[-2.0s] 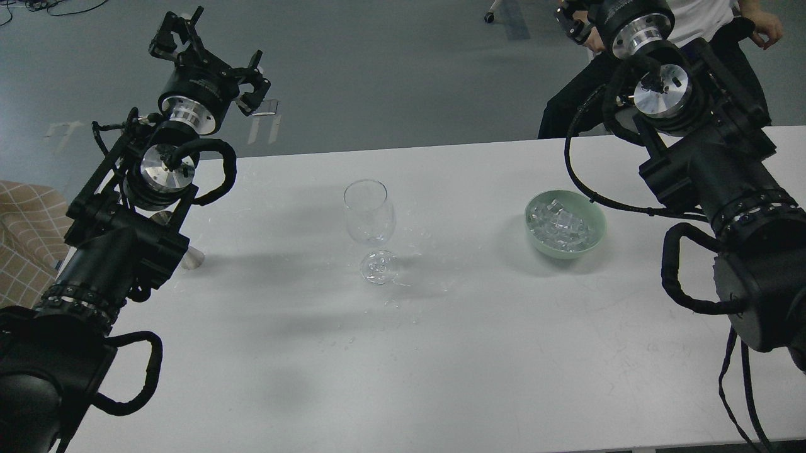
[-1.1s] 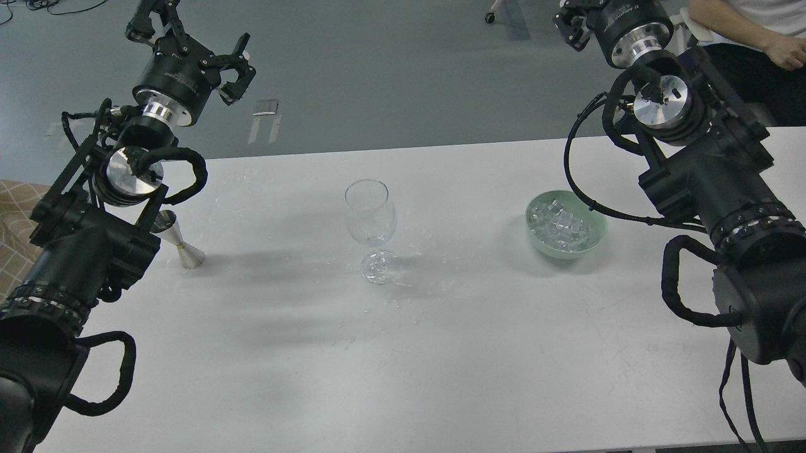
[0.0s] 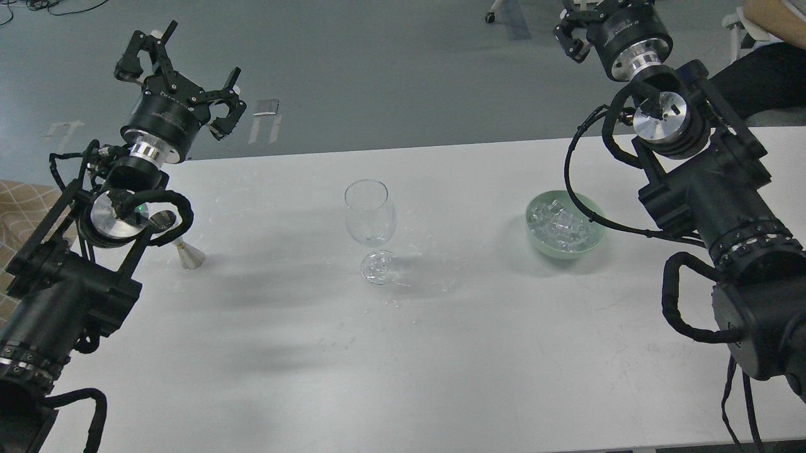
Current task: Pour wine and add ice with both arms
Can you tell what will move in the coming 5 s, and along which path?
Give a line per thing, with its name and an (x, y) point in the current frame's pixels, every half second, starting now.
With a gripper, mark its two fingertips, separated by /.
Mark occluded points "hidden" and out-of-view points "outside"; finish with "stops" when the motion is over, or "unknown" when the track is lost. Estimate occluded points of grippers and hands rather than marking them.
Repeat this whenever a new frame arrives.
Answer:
robot's left gripper: (172, 28)/(231, 69) (86, 115)/(159, 150) (66, 209)/(140, 230) (134, 253)/(197, 269) (146, 234)/(204, 246) (160, 249)/(206, 252) (161, 238)/(196, 239) (148, 231)/(187, 231) (155, 226)/(193, 226) (169, 220)/(186, 220) (171, 227)/(184, 227)
robot's right gripper: outside outside/(565, 8) outside/(590, 28) outside/(612, 42) outside/(617, 43) (685, 2)/(629, 47) (689, 0)/(633, 46) (689, 5)/(633, 50) stops

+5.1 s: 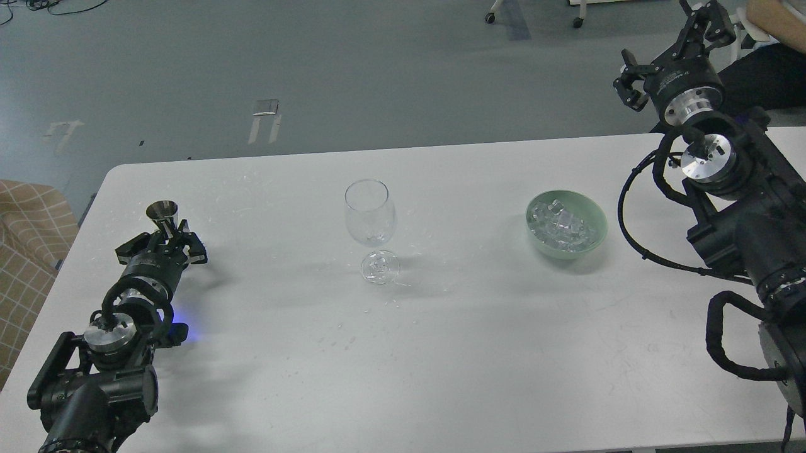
metal jigger: (171, 232) (175, 202) (182, 169) (207, 151) (259, 155) (279, 164) (294, 173) (303, 177) (304, 174) (305, 162) (306, 149)
robot's left gripper: (171, 224)/(183, 224) (162, 203)/(171, 204) (149, 155)/(153, 155) (215, 143)/(219, 144) (265, 145)/(268, 146) (286, 146)/(290, 148) (300, 154)/(304, 157) (316, 163)/(319, 167) (310, 161)/(313, 166) (310, 147)/(313, 152) (312, 131)/(314, 136)
robot's right gripper: (682, 4)/(628, 51) (682, 7)/(628, 53) (682, 10)/(628, 56) (689, 18)/(636, 63) (691, 21)/(638, 66) (691, 22)/(638, 67) (695, 25)/(641, 70) stops

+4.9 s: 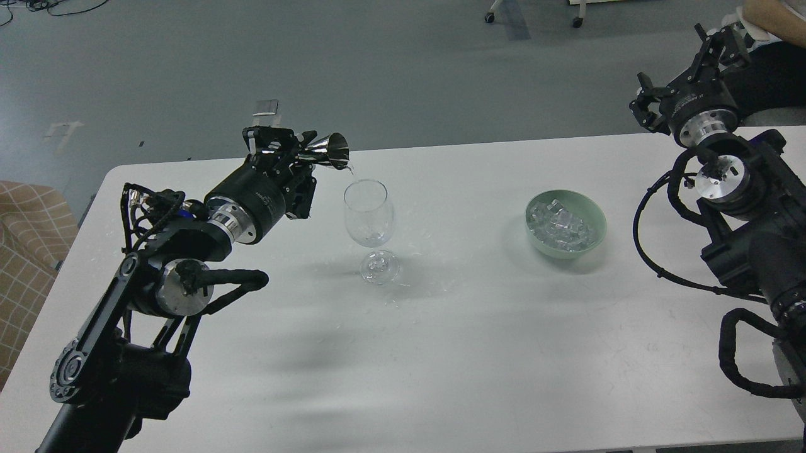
metal jigger: (307, 152) (303, 137) (295, 115) (300, 99) (292, 93) (210, 123) (170, 180) (162, 201) (172, 209) stops
robot's left gripper: (313, 137)/(316, 142) (308, 118)/(310, 124) (299, 92)/(300, 99) (310, 75)/(309, 81) (306, 57)/(306, 63) (220, 102)/(226, 107) (173, 185)/(178, 186) (164, 196)/(173, 196) (155, 190)/(180, 188) (149, 184)/(183, 183) (145, 174)/(185, 173)
robot's right gripper: (696, 29)/(643, 74) (697, 29)/(644, 73) (696, 31)/(643, 75) (703, 28)/(649, 72) (703, 26)/(648, 71) (702, 37)/(649, 81) (722, 57)/(669, 100) (725, 59)/(673, 102) (725, 59)/(672, 102) (720, 57)/(668, 100) (724, 63)/(673, 106)

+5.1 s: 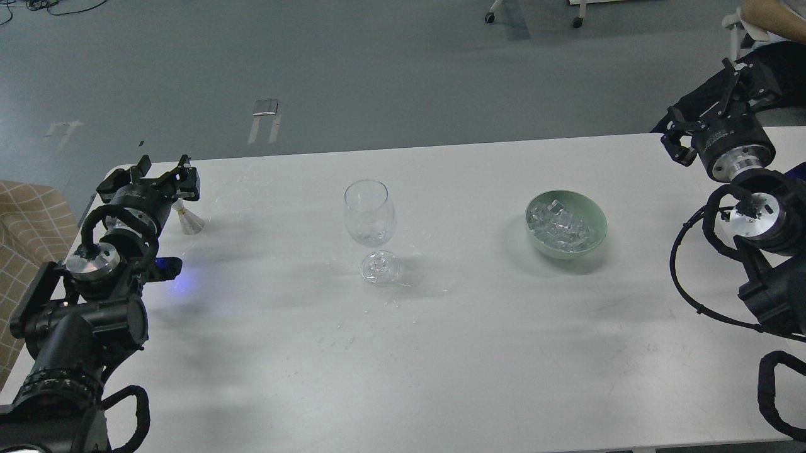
robot's left gripper: (141, 163)/(188, 162) (117, 77)/(181, 87) (134, 61)/(195, 96) (147, 72)/(207, 106) (162, 79)/(221, 111) (166, 96)/(224, 126) (167, 96)/(225, 126) (166, 97)/(224, 126) (165, 101)/(223, 131) (150, 101)/(211, 126) (149, 101)/(210, 126)
robot's right gripper: (724, 64)/(673, 108) (684, 28)/(645, 81) (651, 10)/(661, 53) (577, 144)/(616, 145) (554, 199)/(575, 194) (539, 207)/(561, 202) (544, 213)/(566, 209) (557, 213)/(579, 210) (557, 219)/(572, 216) (558, 222)/(566, 221) (556, 214)/(563, 212)

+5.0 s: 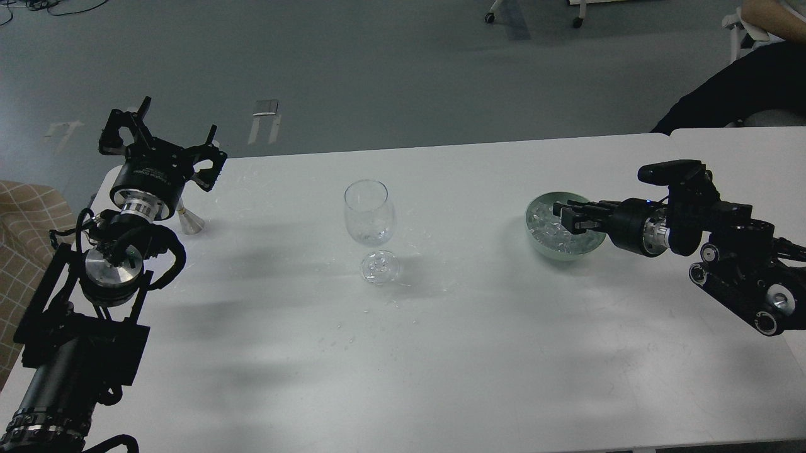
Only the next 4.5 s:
clear ice cube: (559, 215) (557, 158) (458, 131) (395, 151) (356, 174) (363, 215) (371, 234) stops
robot's left gripper: (149, 101)/(209, 126) (148, 100)/(209, 125) (148, 97)/(209, 123) (139, 96)/(201, 121) (137, 96)/(199, 121) (131, 95)/(194, 120) (130, 94)/(193, 120) (129, 89)/(192, 118) (121, 98)/(183, 127) (122, 76)/(182, 112)
robot's right gripper: (556, 213)/(564, 212) (556, 159)/(563, 158) (457, 125)/(464, 123) (351, 155)/(358, 153) (343, 164)/(358, 160) (340, 165)/(373, 155) (364, 58)/(401, 73) outside outside/(566, 16) (620, 7)/(570, 53)

